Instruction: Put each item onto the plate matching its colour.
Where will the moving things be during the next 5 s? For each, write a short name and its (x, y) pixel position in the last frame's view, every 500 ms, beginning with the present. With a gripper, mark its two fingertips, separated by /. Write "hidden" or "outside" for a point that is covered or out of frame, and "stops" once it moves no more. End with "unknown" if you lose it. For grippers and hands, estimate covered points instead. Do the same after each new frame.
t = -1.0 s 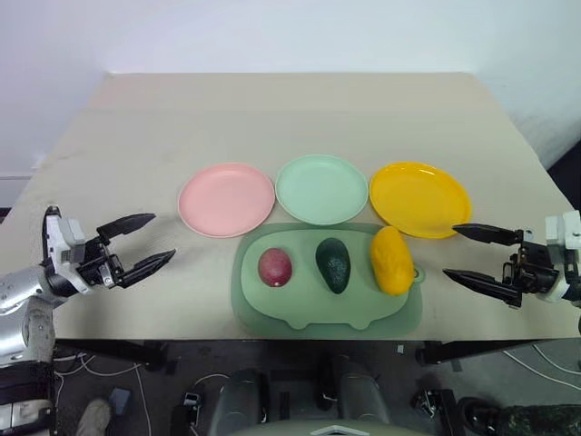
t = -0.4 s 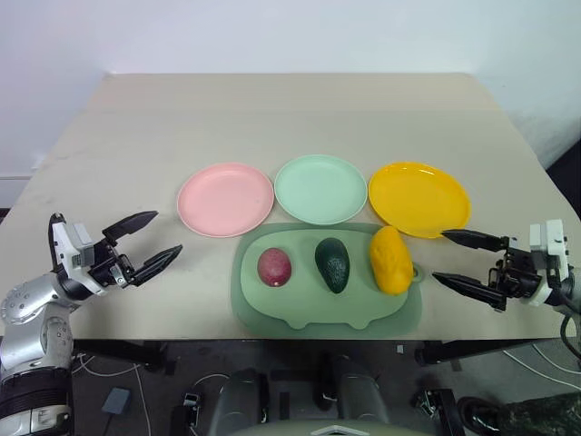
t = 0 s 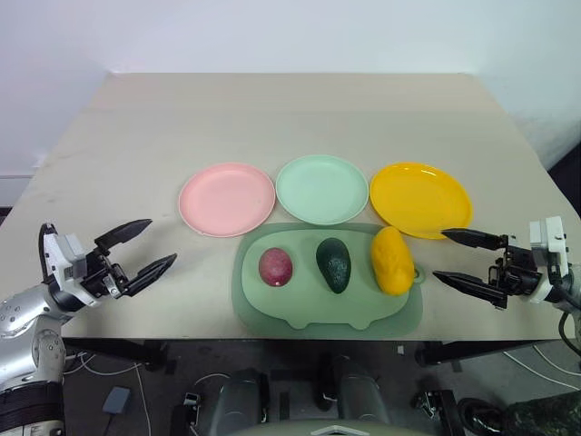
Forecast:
yellow mango: (391, 261) (391, 261) (391, 261) (386, 260) (381, 260) (389, 235) (429, 189) (426, 201) (427, 198) (428, 193) (428, 193)
left gripper: (153, 220)/(177, 254) (159, 223)/(182, 259) (182, 213)/(202, 253) (189, 216)/(210, 254) (196, 219)/(218, 255) (205, 217)/(227, 253) (206, 213)/(228, 249) (204, 215)/(225, 253) stops
right gripper: (440, 232)/(432, 272) (429, 225)/(421, 268) (402, 228)/(385, 263) (394, 236)/(376, 268) (385, 243)/(367, 272) (398, 226)/(378, 248) (436, 177)/(410, 195) (429, 186)/(403, 209) (384, 234)/(366, 263) (344, 236)/(320, 254) (327, 238)/(305, 255)

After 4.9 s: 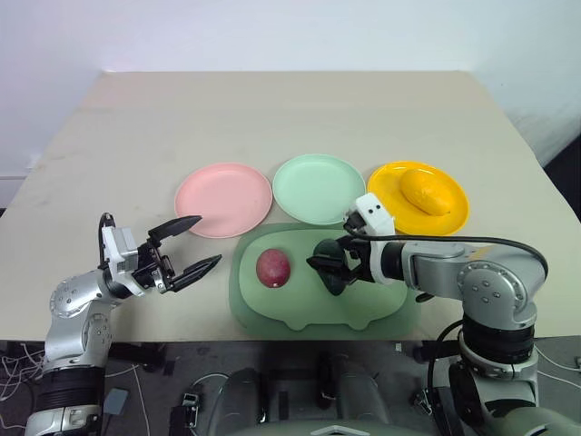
dark green avocado: (331, 265) (326, 239) (320, 213) (319, 193) stops
reddish passion fruit: (274, 267) (274, 267) (274, 267) (274, 267) (274, 267) (274, 267) (274, 267) (276, 266) (239, 181) (231, 199) (227, 202)
left gripper: (202, 217)/(222, 255) (205, 220)/(224, 258) (207, 223)/(226, 260) (208, 227)/(227, 265) (234, 231)/(247, 270) (259, 235)/(267, 275) (281, 245)/(289, 283) (287, 248)/(295, 281) (240, 163)/(261, 186) (228, 177)/(253, 199) (191, 160)/(217, 193)
right gripper: (328, 243)/(306, 261) (324, 219)/(303, 233) (321, 195)/(300, 206) (333, 164)/(306, 175) (373, 209)/(357, 242) (404, 253)/(397, 304) (391, 259)/(384, 311) (388, 253)/(379, 304) (381, 238)/(371, 287) (381, 243)/(373, 292) (404, 235)/(394, 282)

